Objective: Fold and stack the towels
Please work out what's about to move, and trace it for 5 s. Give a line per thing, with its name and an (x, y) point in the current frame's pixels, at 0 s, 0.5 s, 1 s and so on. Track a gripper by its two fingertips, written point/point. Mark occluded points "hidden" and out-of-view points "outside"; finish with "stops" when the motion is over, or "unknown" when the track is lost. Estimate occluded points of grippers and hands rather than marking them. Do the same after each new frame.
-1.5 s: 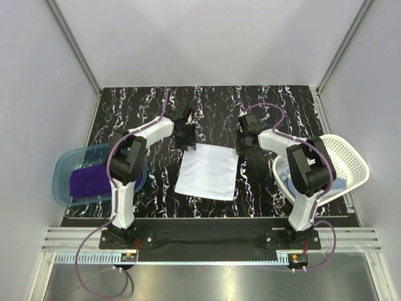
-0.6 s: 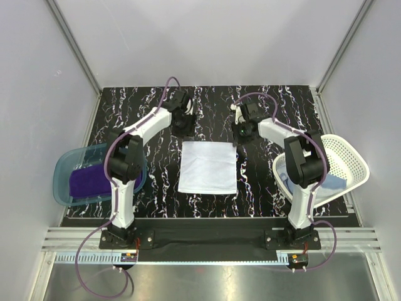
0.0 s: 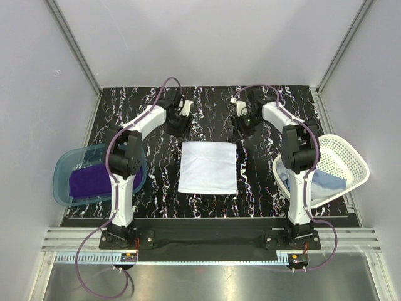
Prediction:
white towel: (208, 168) (208, 168) (208, 168) (208, 168) (208, 168) (208, 168) (209, 161) (210, 157) (210, 161) (210, 165) (210, 167)
left gripper: (179, 139)/(187, 140) (179, 138)/(187, 140) (180, 137)/(187, 139) (180, 138)/(187, 140) (181, 140)/(185, 141) (182, 142)/(184, 143) (182, 135)/(185, 136) (182, 132)/(184, 133) (180, 143)/(182, 144) (179, 154)/(181, 155) (179, 166)/(182, 167)
right gripper: (232, 142)/(240, 141) (233, 143)/(240, 141) (233, 144)/(240, 141) (234, 145)/(240, 142) (234, 145)/(238, 143) (234, 145)/(237, 144) (236, 137)/(239, 136) (237, 134)/(240, 133) (237, 143)/(240, 143) (237, 152)/(240, 153) (239, 163)/(242, 164)

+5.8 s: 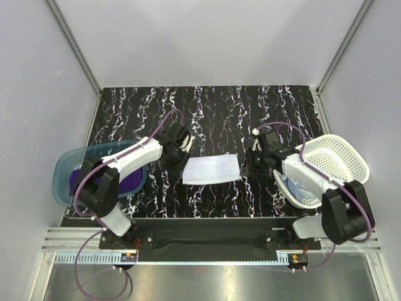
white towel: (212, 170) (212, 170) (212, 170) (211, 169) (209, 167) (209, 167) (209, 168) (200, 169) (166, 164) (145, 165) (124, 166)
left gripper: (177, 177)/(184, 172) (183, 177)/(189, 178) (185, 175)/(189, 175) (185, 164)/(192, 165) (181, 158)/(189, 160) (180, 169)/(186, 170) (184, 168)/(188, 168) (174, 166)/(177, 165) (143, 159)/(146, 158) (124, 161)/(127, 160) (105, 163)/(108, 162)
right gripper: (241, 173)/(248, 175) (237, 171)/(243, 173) (234, 169)/(240, 170) (233, 156)/(240, 157) (235, 152)/(242, 154) (230, 150)/(241, 151) (231, 152)/(242, 154) (231, 152)/(242, 154) (232, 152)/(242, 154) (230, 153)/(241, 156) (229, 154)/(239, 157)

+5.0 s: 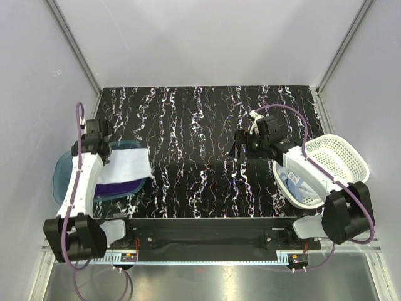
white towel: (123, 166) (113, 168) (107, 173) stops
blue bear-print towel: (310, 181) (310, 181) (310, 181) (309, 180) (308, 178) (307, 179) (309, 170) (308, 125) (239, 145) (221, 169) (222, 168)
left gripper: (103, 163)/(107, 162) (91, 158)/(100, 156) (67, 144)/(90, 141) (161, 146)/(177, 139) (200, 173)/(210, 151) (199, 173)/(208, 150) (200, 174)/(209, 152) (193, 171)/(204, 153) (174, 159)/(181, 147) (174, 153)/(181, 146) (192, 147)/(200, 144)
right gripper: (229, 154)/(239, 157) (230, 154)/(240, 157) (232, 154)/(242, 157) (274, 137)/(291, 145) (287, 158)/(309, 174) (293, 163)/(307, 175) (304, 154)/(309, 157) (302, 86)/(304, 90) (231, 114)/(235, 116) (214, 160)/(226, 161) (229, 153)/(239, 154)

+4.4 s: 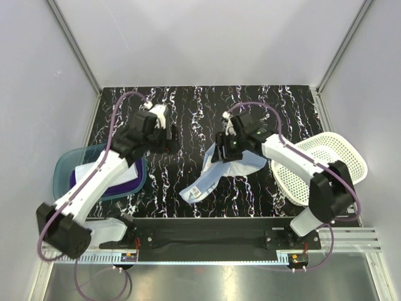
blue bear-print towel: (221, 169) (221, 168) (222, 168) (221, 169) (206, 172) (206, 172) (206, 172) (206, 172) (206, 172) (212, 138) (219, 137)
left gripper: (171, 154)/(178, 146) (189, 148)/(197, 144) (208, 143)/(217, 143) (211, 146)/(216, 146) (186, 155)/(189, 154) (178, 149)/(187, 149) (180, 151)/(188, 151) (183, 149)/(187, 149) (184, 149)/(187, 149) (181, 122)/(182, 121) (179, 111)/(180, 109)
right gripper: (212, 161)/(224, 162) (227, 154)/(237, 155) (241, 146)/(250, 149) (244, 145)/(253, 147) (238, 145)/(247, 149) (232, 139)/(241, 141) (230, 142)/(238, 142) (231, 142)/(237, 142) (232, 142)/(236, 142) (250, 120)/(252, 121) (264, 112)/(265, 115)

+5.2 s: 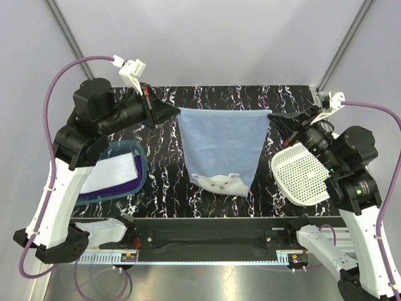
blue bear-print towel: (222, 150) (215, 137) (212, 134) (212, 140) (212, 143) stops
left gripper: (179, 112)/(180, 110) (180, 98)/(182, 96) (181, 102)/(183, 101) (183, 121)/(184, 120) (183, 140)/(185, 139) (182, 154)/(186, 153) (182, 158)/(188, 158) stops
right gripper: (268, 115)/(270, 118) (248, 95)/(250, 97) (238, 97)/(239, 99) (237, 118)/(239, 120) (240, 138)/(241, 139) (241, 149)/(246, 151) (240, 153)/(247, 156) (240, 158)/(246, 159) stops

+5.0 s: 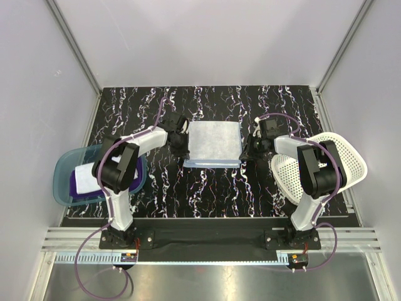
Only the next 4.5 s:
blue bear-print towel: (213, 145) (213, 145) (212, 145) (211, 147) (211, 147) (210, 147) (208, 151) (207, 153) (207, 155) (206, 157)
left gripper: (185, 159)/(189, 159) (185, 158)/(188, 158) (185, 158)/(187, 158) (183, 162)/(185, 162) (183, 162)/(185, 162) (183, 155)/(185, 155) (179, 163)/(182, 163) (177, 168)/(180, 168) (178, 175)/(181, 175) (180, 177)/(183, 176)
right gripper: (239, 158)/(245, 159) (240, 157)/(246, 158) (239, 157)/(246, 158) (236, 157)/(243, 159) (235, 164)/(238, 164) (236, 155)/(238, 156) (233, 166)/(236, 166) (233, 168)/(236, 169) (234, 170)/(237, 170) (237, 171)/(239, 171)

